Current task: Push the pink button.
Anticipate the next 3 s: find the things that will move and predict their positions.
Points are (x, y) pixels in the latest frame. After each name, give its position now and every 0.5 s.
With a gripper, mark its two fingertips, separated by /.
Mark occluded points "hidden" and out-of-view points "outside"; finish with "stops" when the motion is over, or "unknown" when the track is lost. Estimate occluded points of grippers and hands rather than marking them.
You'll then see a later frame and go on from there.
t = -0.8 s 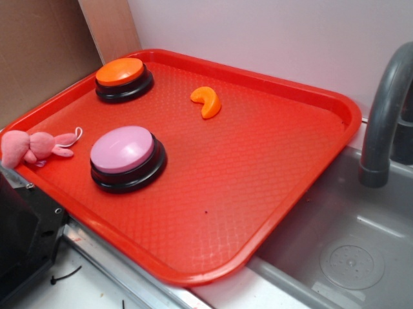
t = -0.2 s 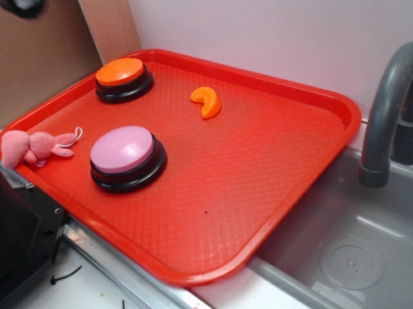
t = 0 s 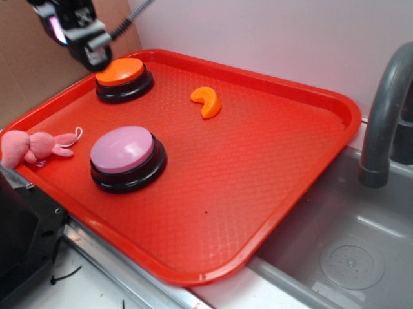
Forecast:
black robot gripper: (99, 68)/(92, 64) (127, 130)/(119, 123) (146, 169)/(137, 159) (139, 163)/(133, 155) (134, 143)/(128, 136) (129, 132)/(122, 126) (126, 122)/(119, 117)

